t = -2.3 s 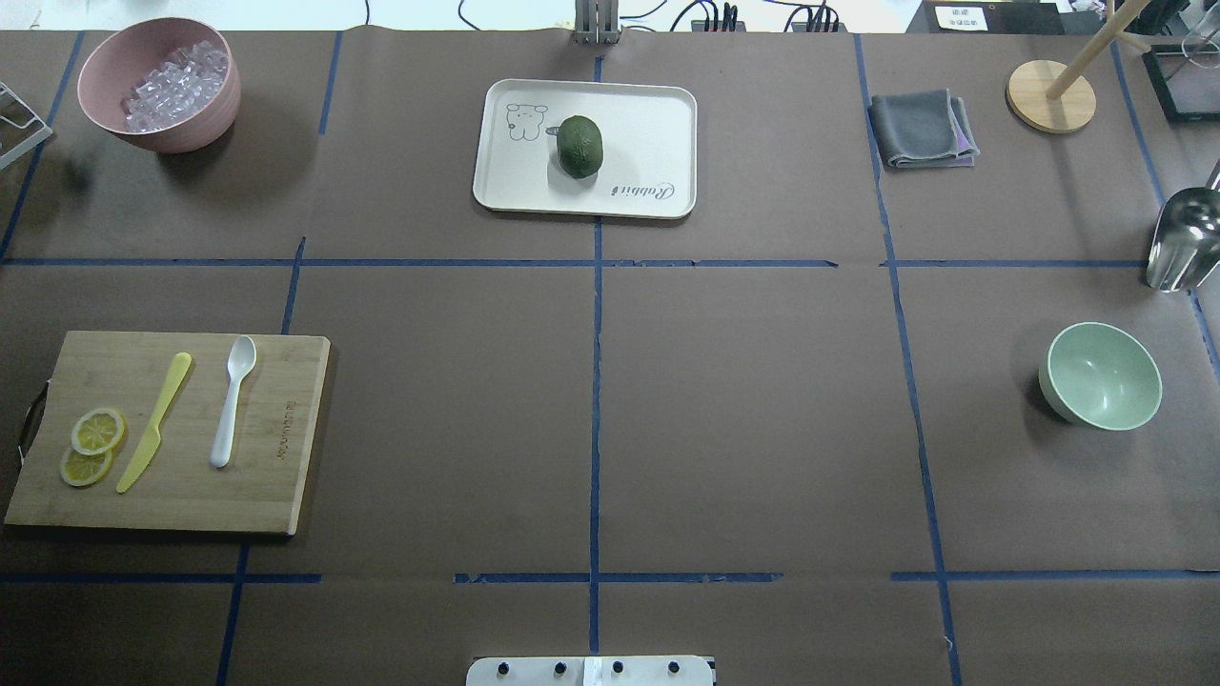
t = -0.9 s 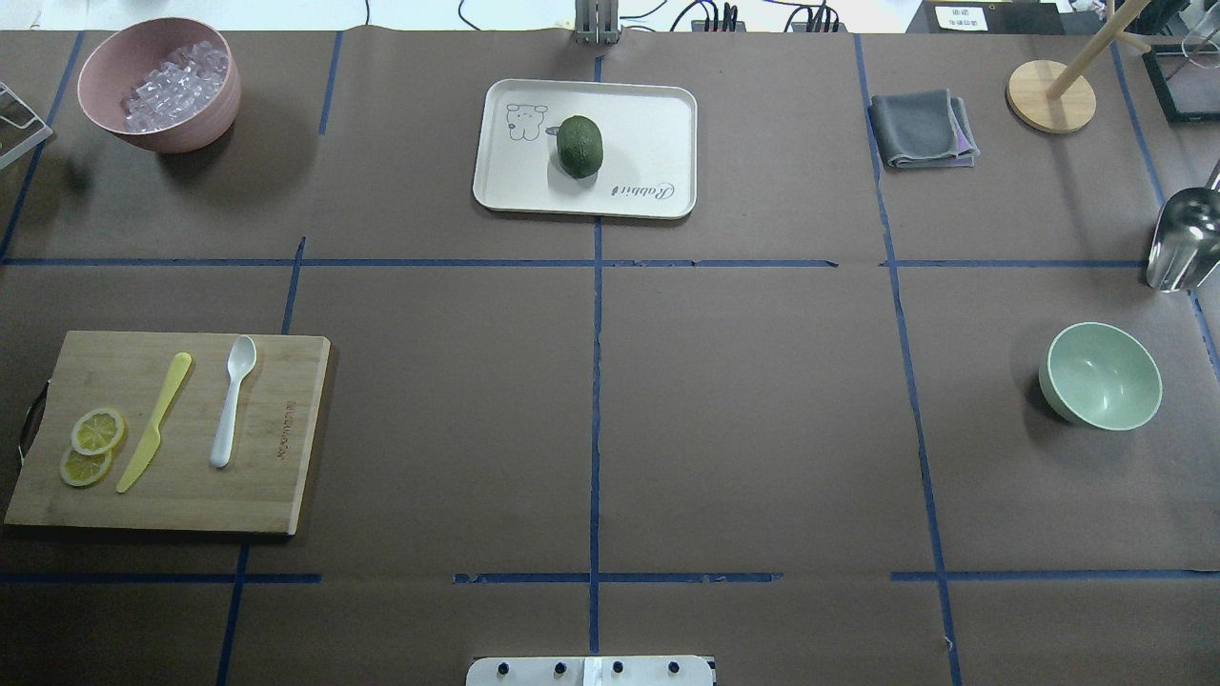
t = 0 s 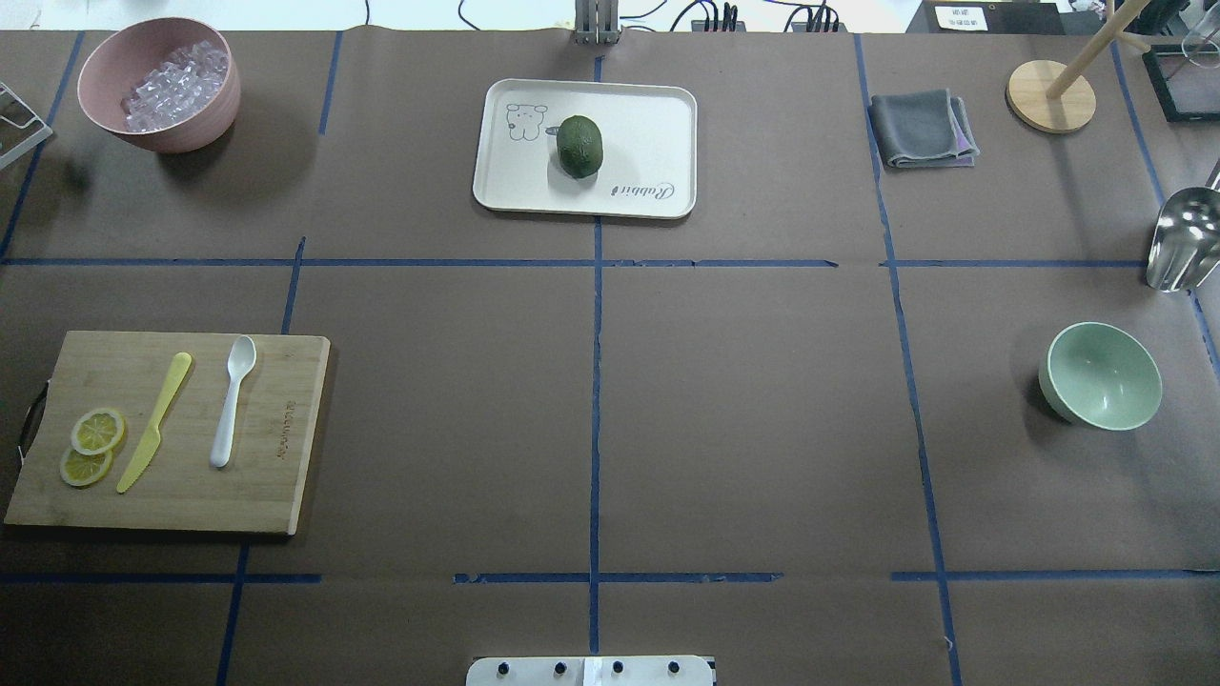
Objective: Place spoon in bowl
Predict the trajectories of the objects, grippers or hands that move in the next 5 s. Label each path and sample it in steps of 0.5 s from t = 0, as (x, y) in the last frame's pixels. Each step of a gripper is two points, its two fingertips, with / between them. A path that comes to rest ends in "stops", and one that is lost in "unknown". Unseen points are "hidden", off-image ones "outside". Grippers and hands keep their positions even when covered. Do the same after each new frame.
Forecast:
light green bowl: (1100, 375) (1100, 375) (1100, 375) (1092, 364) (1040, 320) (931, 266) (676, 315) (614, 360) (601, 375) stops
robot's right gripper: outside (1134, 345)/(1202, 353) (1116, 376)/(1177, 383) (1117, 378)/(1142, 382) (1118, 341)/(1121, 342) (967, 289)/(970, 290) (724, 328)/(727, 329) (660, 368)/(663, 368) (648, 383)/(651, 383) (631, 379)/(656, 380) (637, 318)/(707, 325)

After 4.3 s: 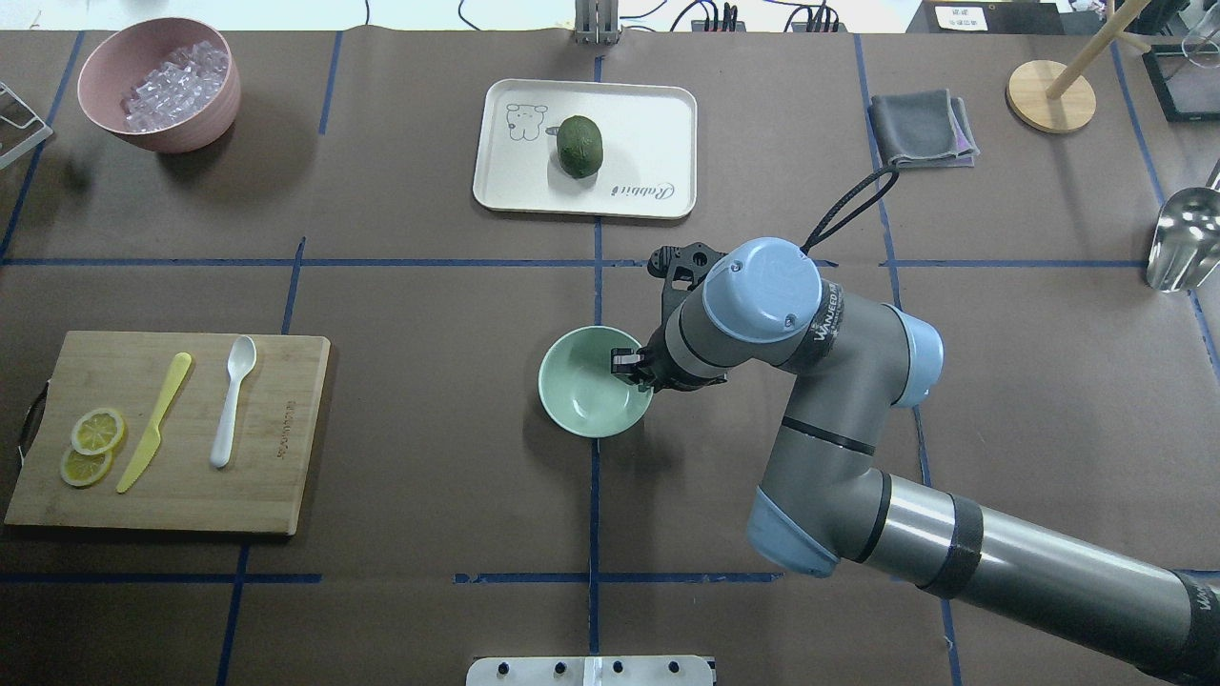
robot's left gripper: outside outside outside outside/(35, 301) (102, 337)/(182, 341) (178, 346)/(250, 350) (193, 361)/(263, 365) (205, 380)/(271, 386) (211, 386)/(265, 391) (212, 393)/(247, 396) (229, 402)/(240, 403)
robot's right gripper: (643, 383)/(650, 384) (622, 355)/(672, 359) (688, 283)/(762, 285) (826, 221)/(903, 213) (906, 219)/(984, 208) (997, 226)/(1076, 216) (1082, 230)/(1158, 221) stops

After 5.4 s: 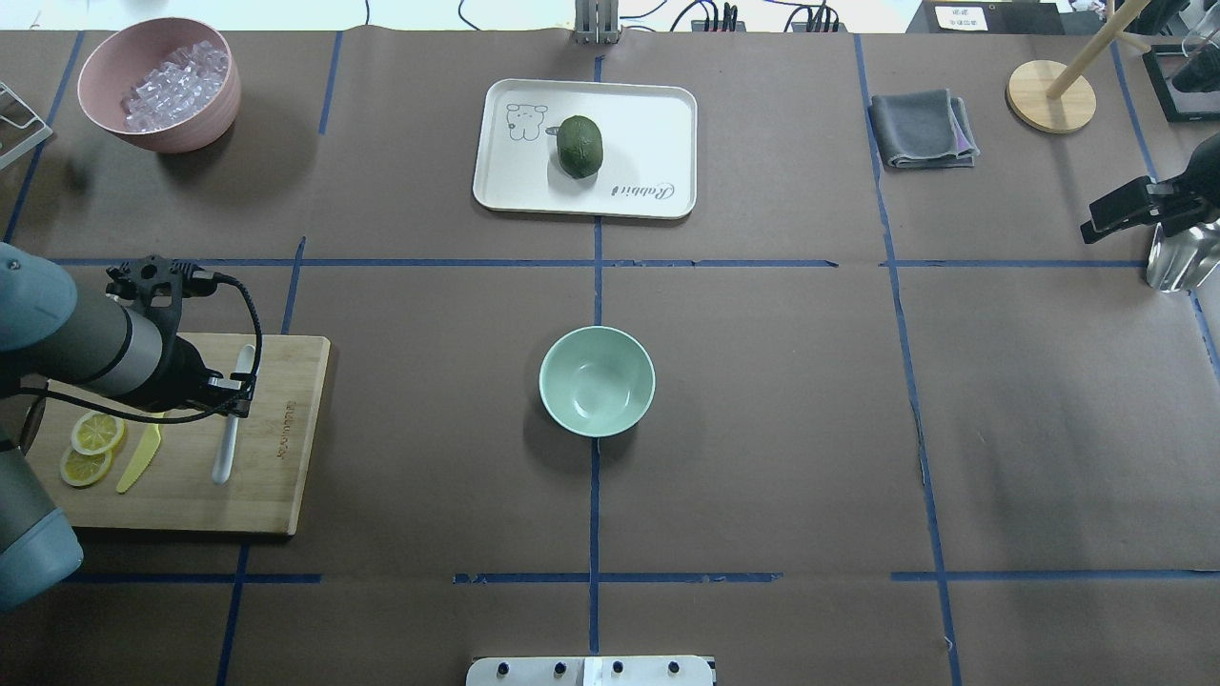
white plastic spoon: (234, 414) (362, 421) (490, 428) (597, 433) (598, 423) (599, 413) stops
robot's left gripper: (236, 406)/(248, 406) (378, 381)/(390, 379) (554, 414)/(566, 412) (591, 413)/(603, 412) (594, 404)/(606, 403) (571, 403)/(625, 398) (513, 357)/(593, 352) (347, 279)/(429, 283) (107, 218)/(185, 232) outside outside
robot's right gripper: (1088, 235)/(1163, 228) (1143, 234)/(1213, 225) (1218, 254)/outside outside outside outside outside outside outside outside outside

